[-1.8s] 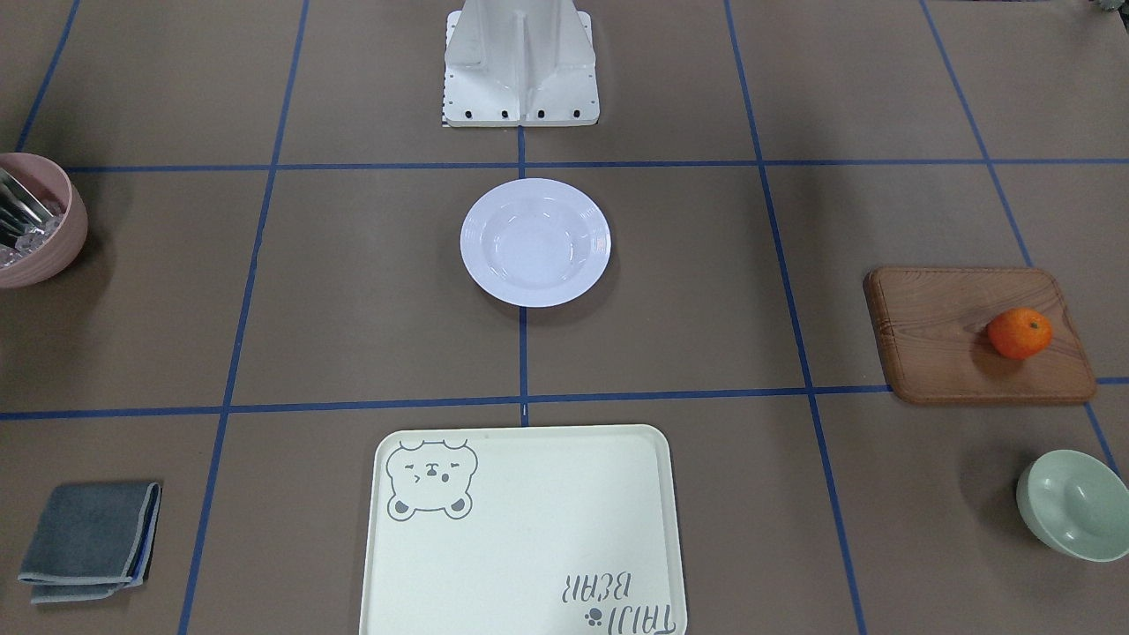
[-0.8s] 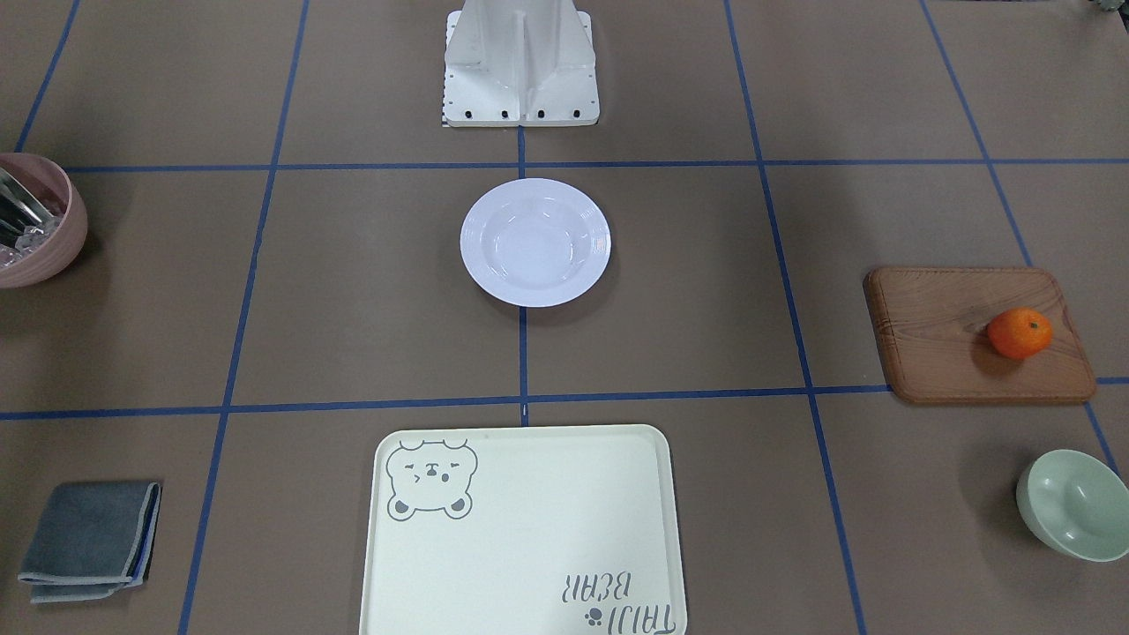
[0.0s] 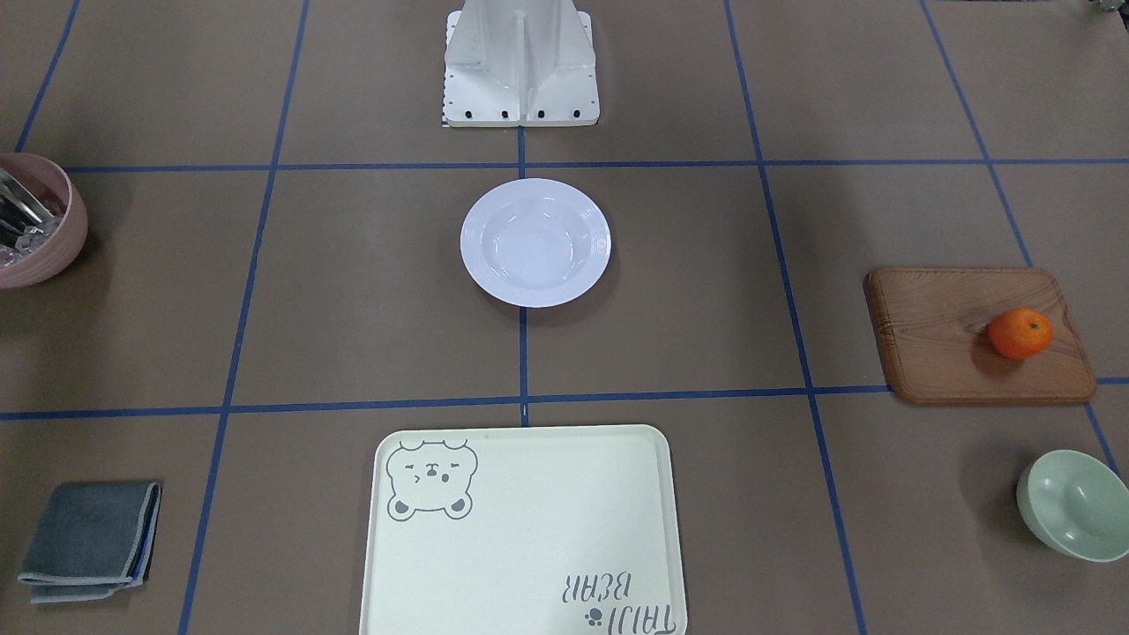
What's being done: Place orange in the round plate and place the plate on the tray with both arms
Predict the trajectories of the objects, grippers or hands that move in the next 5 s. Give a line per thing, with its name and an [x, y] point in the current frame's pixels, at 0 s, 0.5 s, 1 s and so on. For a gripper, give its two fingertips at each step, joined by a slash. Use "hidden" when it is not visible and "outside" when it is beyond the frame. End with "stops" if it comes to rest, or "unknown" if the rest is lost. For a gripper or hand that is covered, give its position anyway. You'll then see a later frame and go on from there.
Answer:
orange: [1020, 333] [1020, 333] [1020, 333] [1020, 333] [1020, 333] [1018, 333] [1001, 328] [868, 300] [694, 264] [558, 238] [525, 238]
robot's left gripper: outside outside/[1084, 303] [1093, 335]/[1028, 319] [1068, 334]/[1005, 319] [1051, 336]/[991, 320] [1040, 341]/[990, 328] [1020, 337]/[970, 320] [911, 309]/[856, 300] [688, 260]/[634, 260] [571, 233]/[522, 236] [548, 241]/[503, 243]
robot's right gripper: outside outside outside outside outside outside outside outside [18, 274]/outside [45, 270]/outside [50, 270]/outside

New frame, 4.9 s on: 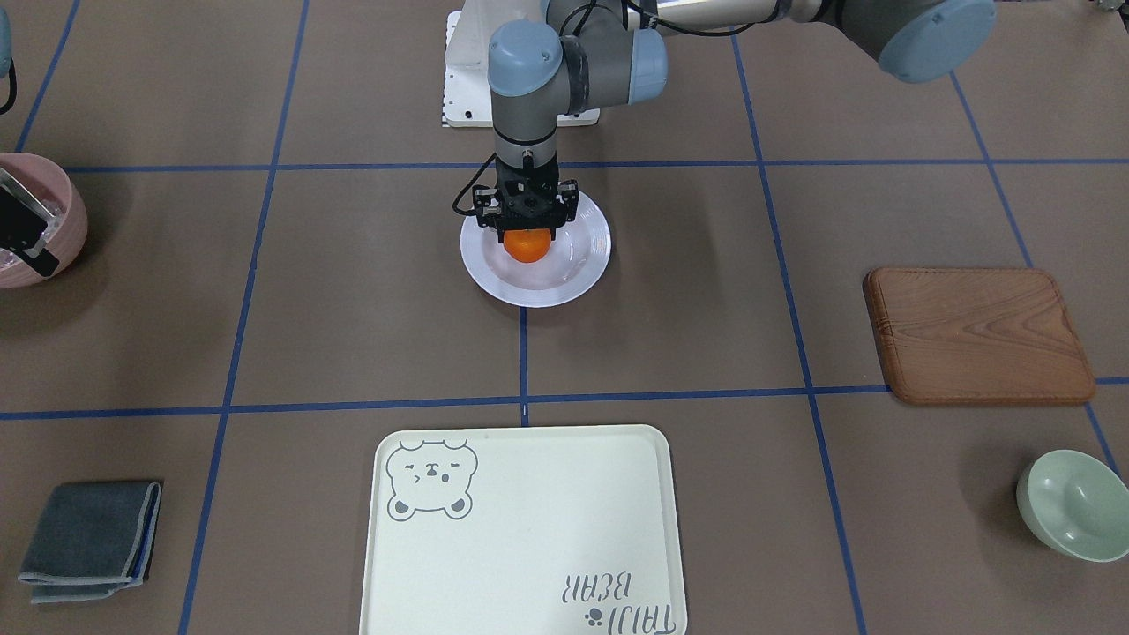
robot's left gripper: [549, 239]/[503, 241] [549, 237]/[496, 238] [656, 246]/[589, 239] [931, 289]/[850, 273] [1124, 283]/[1044, 275] outside outside outside stops
robot's right gripper: [50, 270]/outside [52, 270]/outside [84, 264]/[19, 271] [188, 256]/[143, 260] [329, 231]/[294, 235] [430, 175]/[400, 185] [476, 177]/[452, 184] [475, 193]/[463, 195] [483, 196]/[470, 198] [488, 205]/[475, 207] [496, 216]/[483, 217]

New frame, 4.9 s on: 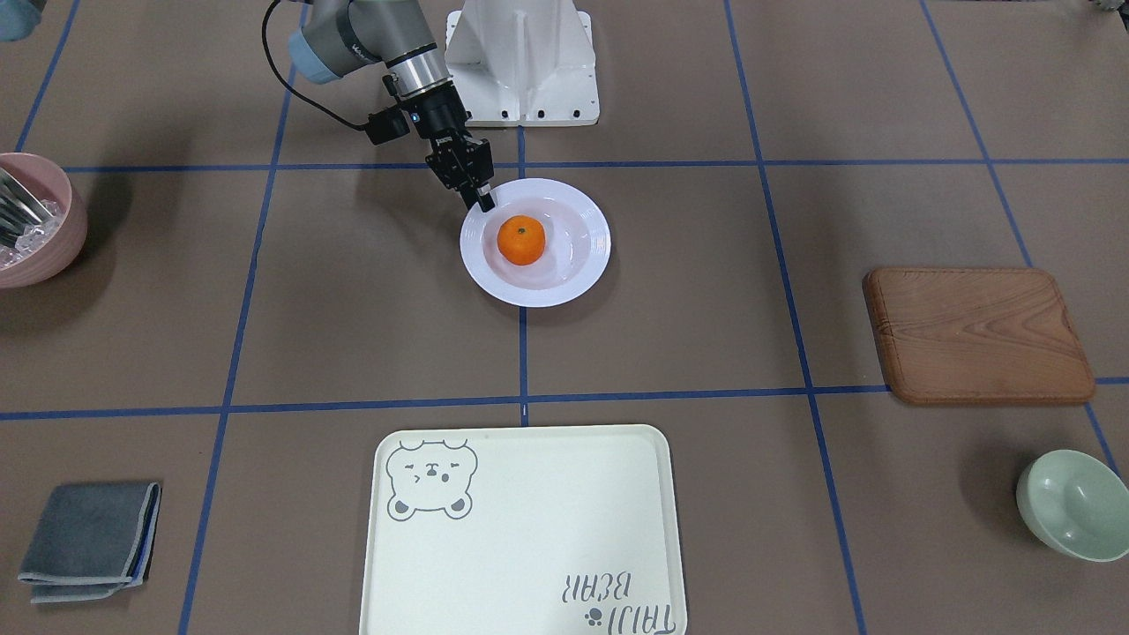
orange: [520, 240] [525, 242] [533, 242] [545, 278] [557, 322] [565, 382] [554, 464] [549, 520] [543, 569] [542, 563] [540, 558]
round white plate: [534, 242] [539, 243] [546, 245] [545, 275] [543, 311] [539, 364] [534, 441] [534, 492] [534, 538] stops
robot's right gripper: [493, 213]/[480, 215] [498, 221]/[490, 221] [502, 213]/[497, 214] [499, 218]/[497, 218] [502, 235]/[501, 236] [485, 312]/[485, 312] [496, 443]/[496, 442] [504, 478]/[504, 475] [514, 440]/[499, 426] [492, 398]/[447, 379] [320, 389]/[251, 374]

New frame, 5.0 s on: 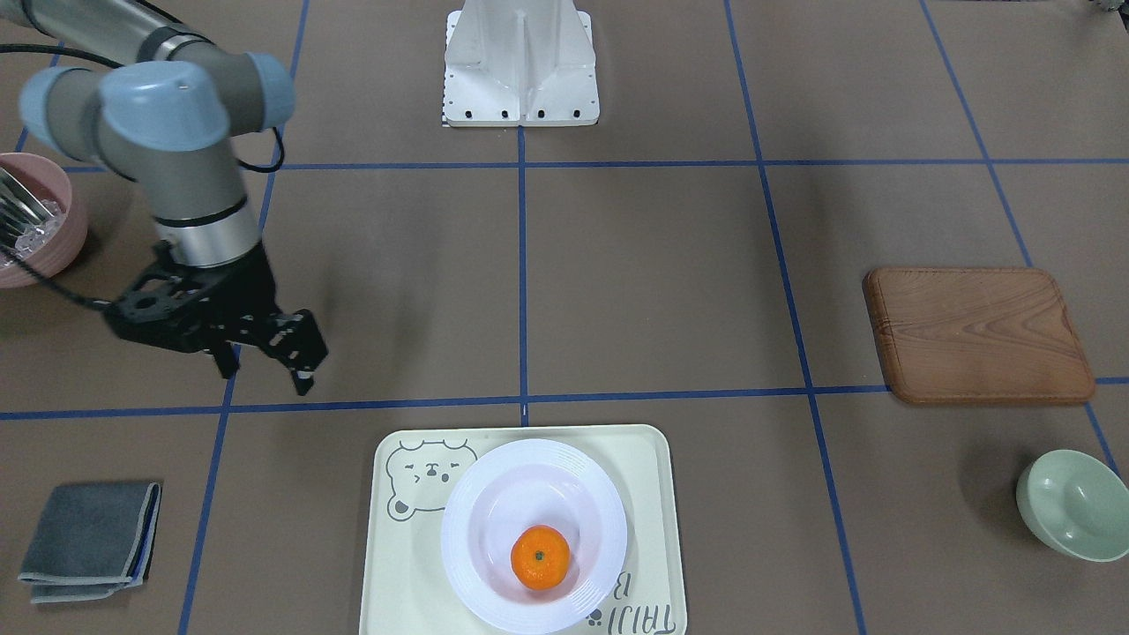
robot's right gripper: [302, 389]/[232, 375] [10, 358]/outside outside outside outside outside outside stops

